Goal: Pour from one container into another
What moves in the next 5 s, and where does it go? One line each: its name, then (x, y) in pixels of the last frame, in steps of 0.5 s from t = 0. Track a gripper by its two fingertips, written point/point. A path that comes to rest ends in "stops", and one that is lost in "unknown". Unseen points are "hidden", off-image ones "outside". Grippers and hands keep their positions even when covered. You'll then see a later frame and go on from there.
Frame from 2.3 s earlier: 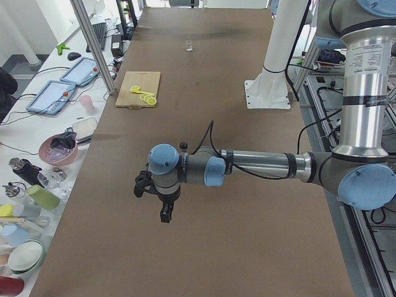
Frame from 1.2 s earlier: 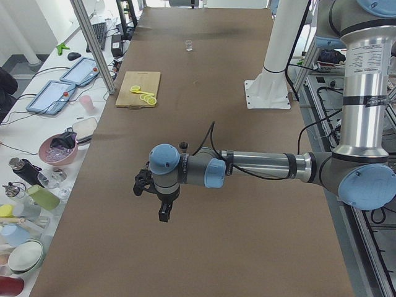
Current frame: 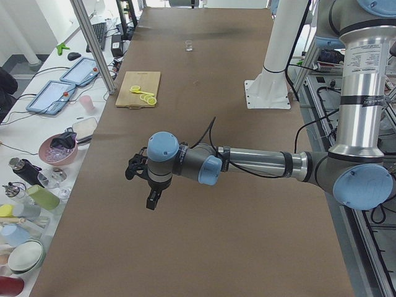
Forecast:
robot's left gripper: (153, 206)/(163, 185) (147, 198)/(156, 178) (144, 190)/(152, 169) (148, 163)/(155, 145) (152, 145)/(157, 129) (159, 142)/(164, 128) (171, 143)/(175, 129) (180, 147)/(184, 133) (187, 148)/(191, 134) (187, 149)/(191, 136) (187, 152)/(191, 139)
robot's right gripper: (193, 10)/(194, 5) (193, 10)/(193, 4) (193, 10)/(194, 4) (192, 9)/(192, 4) (191, 9)/(190, 3) (191, 9)/(188, 5) (192, 16)/(187, 12) (197, 18)/(190, 15) (199, 25)/(191, 22) (199, 31)/(190, 28) (195, 34)/(186, 31)

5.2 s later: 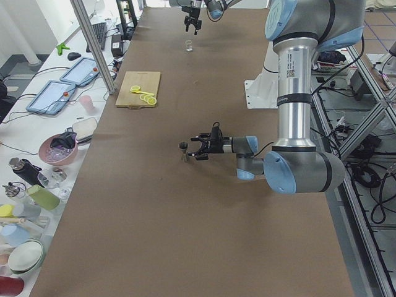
robot's left gripper: (187, 153)/(191, 140) (187, 157)/(190, 143) (185, 158)/(188, 145) (182, 158)/(184, 144) (179, 157)/(181, 144) (179, 158)/(181, 145) (178, 156)/(179, 148) (178, 157)/(180, 148) (179, 157)/(180, 149) (178, 154)/(179, 151) (178, 153)/(179, 150)
robot's right gripper: (195, 36)/(187, 33) (195, 40)/(188, 36) (196, 44)/(190, 40) (196, 46)/(189, 41) (192, 45)/(185, 40) (192, 44)/(185, 40) (191, 45)/(184, 41) (190, 46)/(183, 42) (190, 48)/(183, 44) stops

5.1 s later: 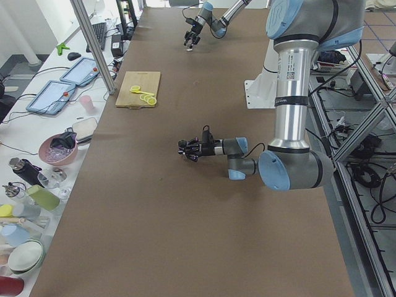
steel jigger: (184, 150) (186, 140) (187, 130) (189, 120) (192, 111) (195, 102) (196, 94) (197, 89) hidden hidden hidden
small clear glass cup: (189, 45) (188, 43) (187, 42) (186, 39) (182, 36) (178, 33) (177, 35) (176, 39) (176, 41) (176, 43) (177, 45)
robot's left gripper: (179, 152)/(179, 149) (180, 147)/(181, 144) (184, 134)/(184, 131) (187, 122)/(189, 119) (188, 111)/(190, 108) (192, 105)/(194, 103) (193, 95)/(195, 94) (192, 88)/(195, 87) (182, 86)/(185, 86) (179, 84)/(182, 84) (177, 79)/(180, 79)
robot's right gripper: (190, 50)/(185, 47) (189, 50)/(186, 48) (189, 48)/(185, 46) (186, 44)/(182, 42) (179, 39)/(174, 37) (179, 38)/(174, 36) (178, 42)/(172, 40) (178, 44)/(172, 42) (179, 44)/(173, 43) (178, 46)/(172, 45) (179, 51)/(173, 50)

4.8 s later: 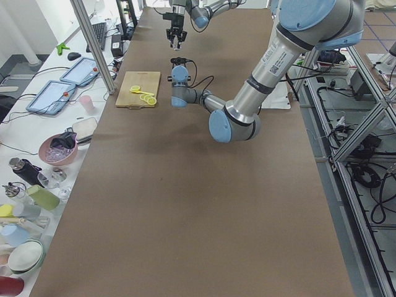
small clear glass cup: (176, 44) (179, 47) (181, 50) stops
robot's right gripper: (178, 50)/(172, 49) (182, 53)/(176, 52) (184, 59)/(177, 57) stops

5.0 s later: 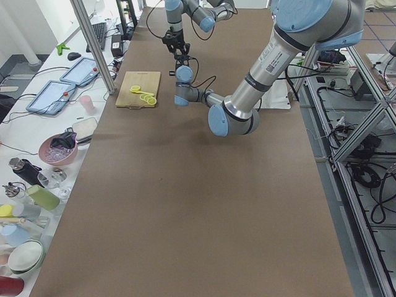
small clear glass cup: (183, 52) (183, 51) (182, 51) (182, 51) (182, 51) (182, 51) (182, 51) (182, 50) (181, 48) (181, 44) (182, 36)
robot's right gripper: (184, 61)/(177, 60) (185, 60)/(178, 60) (186, 59)/(179, 58) (185, 60)/(178, 59) (185, 59)/(178, 59) (185, 60)/(178, 59) (185, 59)/(178, 58) (187, 57)/(179, 56) (185, 57)/(178, 56) (184, 51)/(177, 49) (184, 42)/(177, 40)

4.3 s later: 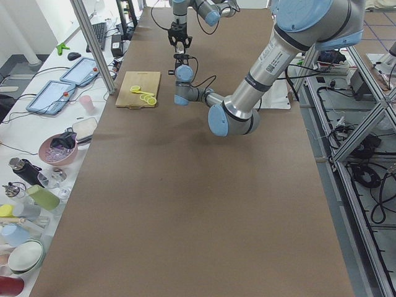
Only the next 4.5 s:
steel jigger: hidden hidden hidden hidden (179, 96) (180, 108) (178, 121) (177, 130) (178, 137) (179, 144)
small clear glass cup: (180, 47) (182, 39) (183, 32) (188, 30) (192, 29) (194, 29) (196, 29) (195, 30) (193, 32) (191, 34)
robot's left gripper: (177, 73)/(180, 73) (177, 73)/(180, 73) (178, 81)/(181, 81) (175, 88)/(178, 88) (176, 95)/(179, 94) (175, 108)/(178, 106) (170, 121)/(172, 119) (174, 138)/(175, 135) (174, 143)/(175, 140) (174, 148)/(175, 145)
robot's right gripper: (185, 54)/(177, 53) (183, 46)/(176, 44) (187, 40)/(181, 38) (193, 37)/(187, 34) (193, 35)/(188, 33) (195, 35)/(190, 33) (197, 34)/(193, 32) (197, 34)/(192, 32) (194, 35)/(190, 33) (191, 38)/(187, 36)

